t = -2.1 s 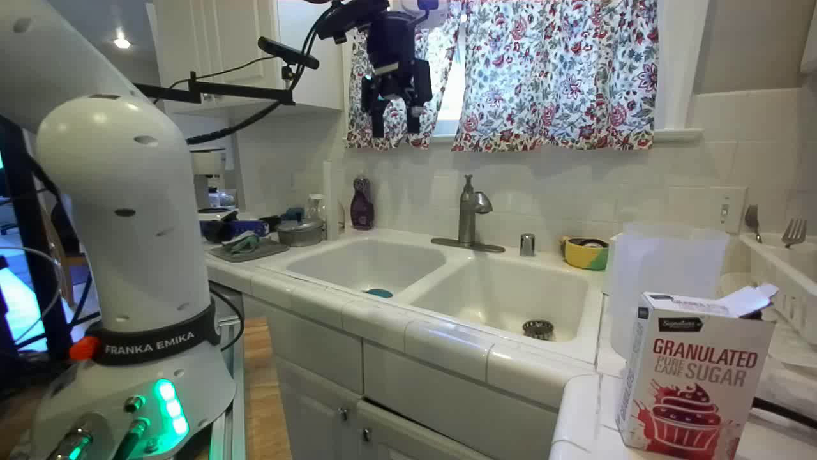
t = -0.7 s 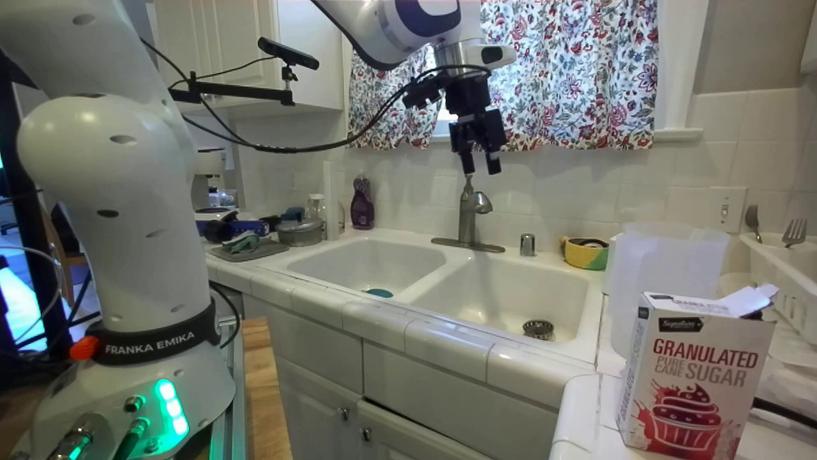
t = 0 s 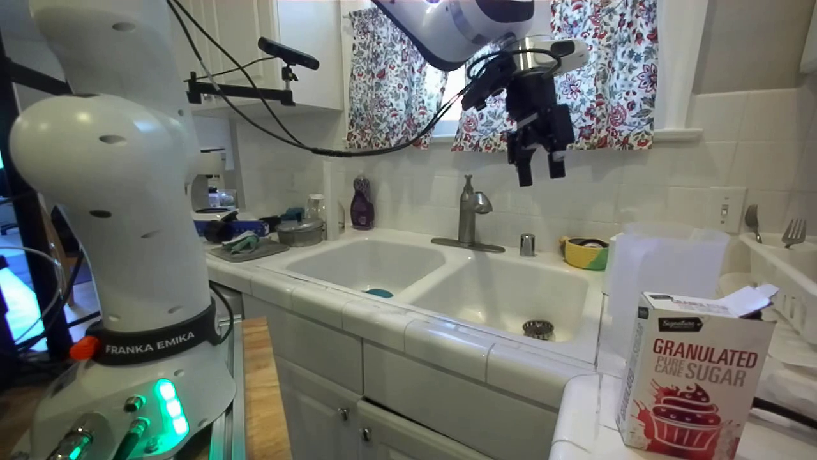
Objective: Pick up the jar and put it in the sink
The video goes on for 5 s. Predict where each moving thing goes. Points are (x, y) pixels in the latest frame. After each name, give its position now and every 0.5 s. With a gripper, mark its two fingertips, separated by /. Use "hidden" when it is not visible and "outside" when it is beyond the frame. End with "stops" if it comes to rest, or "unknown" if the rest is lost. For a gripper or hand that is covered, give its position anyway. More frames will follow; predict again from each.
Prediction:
translucent plastic jar: (663, 296) (663, 296) (663, 296) (663, 296) (663, 296) (663, 296) (663, 296) (664, 297) (666, 297) (638, 280) (592, 252)
gripper: (558, 177)/(528, 186) (592, 180)/(552, 191) (607, 198)/(560, 198) (616, 208)/(567, 207) (652, 232)/(595, 226) (655, 248)/(599, 239) (665, 248)/(610, 237) (675, 257)/(618, 245) (656, 261)/(629, 255) (650, 255)/(628, 251) (594, 202)/(575, 200)

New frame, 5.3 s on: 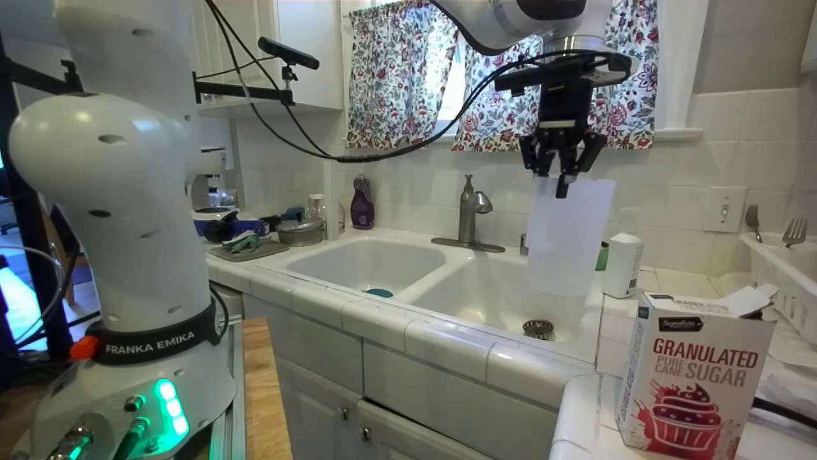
translucent plastic jar: (567, 236) (532, 258) (520, 272) (518, 283) (517, 293) (529, 304) (541, 315) (550, 324) (547, 326) stops
gripper: (560, 199)/(543, 197) (525, 229)/(509, 226) (512, 239)/(498, 236) (508, 260)/(494, 257) (510, 272)/(497, 268) (531, 279)/(519, 276) (540, 293)/(527, 290) (540, 308)/(526, 304) (538, 309)/(525, 305) (536, 310)/(523, 306) (541, 311)/(518, 304)

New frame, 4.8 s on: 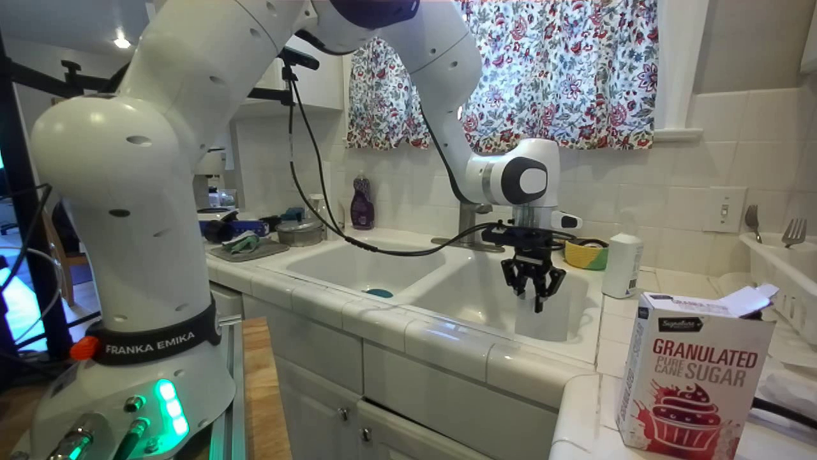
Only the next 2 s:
gripper: (537, 310)/(521, 305) (548, 307)/(514, 297) (547, 283)/(514, 272) (557, 224)/(533, 217) (566, 212)/(549, 203)

